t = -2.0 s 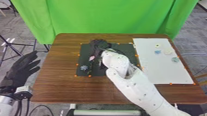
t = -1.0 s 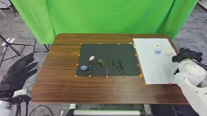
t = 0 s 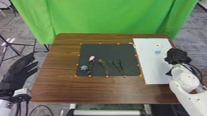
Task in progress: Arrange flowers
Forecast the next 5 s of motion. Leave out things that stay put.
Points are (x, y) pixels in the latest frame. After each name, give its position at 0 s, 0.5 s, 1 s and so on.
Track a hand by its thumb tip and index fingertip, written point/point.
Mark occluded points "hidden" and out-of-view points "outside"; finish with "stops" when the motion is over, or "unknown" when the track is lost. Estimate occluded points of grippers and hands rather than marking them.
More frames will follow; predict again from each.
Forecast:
pale teal flower head: hidden (117, 49) (103, 54) (102, 55) (102, 55) (103, 56) (103, 56) (103, 58) stops
left robot hand: (20, 59)/(34, 53) (23, 57)/(36, 51) (23, 58)/(37, 53) (24, 58)/(37, 53) (25, 58)/(38, 53) (25, 58)/(38, 53) (25, 58)/(38, 53) (25, 58)/(38, 53) (24, 59)/(37, 53) (23, 60)/(36, 54) (22, 60)/(35, 54)
right robot hand: (166, 60)/(169, 55) (119, 51)/(118, 45) (104, 56)/(103, 50) (103, 57)/(102, 51) (102, 58)/(102, 52) (103, 58)/(102, 52) (102, 58)/(102, 52) (104, 58)/(103, 51) (121, 57)/(121, 51) (138, 56)/(140, 51) (155, 55)/(159, 51)

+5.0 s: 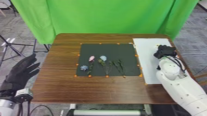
small blue flower head: hidden hidden (129, 49) (118, 53) hidden hidden hidden hidden hidden (109, 61) (109, 61)
right robot hand: (155, 55)/(159, 51) (143, 53)/(145, 48) (132, 51)/(132, 46) (116, 56)/(116, 50) (108, 60)/(106, 54) (108, 63)/(106, 56) (108, 63)/(106, 55) (120, 58)/(120, 50) (136, 53)/(138, 44) (151, 48)/(156, 38) (160, 52)/(164, 46)

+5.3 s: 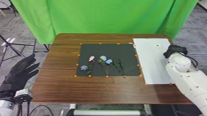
large cream flower head: hidden (154, 49) (134, 49) (118, 50) (119, 52) (119, 53) (118, 55) stops
right robot hand: (165, 55)/(169, 50) (156, 53)/(158, 47) (136, 53)/(136, 47) (122, 54)/(121, 47) (122, 55)/(121, 48) (123, 56)/(121, 49) (123, 57)/(121, 51) (134, 54)/(135, 45) (150, 51)/(153, 41) (155, 50)/(155, 44) (143, 56)/(143, 51)

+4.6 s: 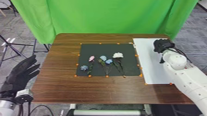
left robot hand: (23, 61)/(36, 55) (23, 61)/(36, 55) (24, 60)/(37, 55) (24, 60)/(37, 54) (23, 60)/(36, 54) (24, 58)/(35, 51) (28, 56)/(38, 50) (32, 54)/(42, 49) (34, 53)/(45, 48) (35, 53)/(45, 48) (36, 54)/(48, 49)
right robot hand: (155, 50)/(156, 45) (140, 58)/(140, 52) (131, 63)/(129, 57) (130, 65)/(128, 58) (134, 63)/(132, 55) (154, 52)/(146, 46) (161, 50)/(150, 43) (164, 51)/(152, 42) (165, 52)/(152, 43) (163, 52)/(150, 44) (161, 53)/(149, 45)

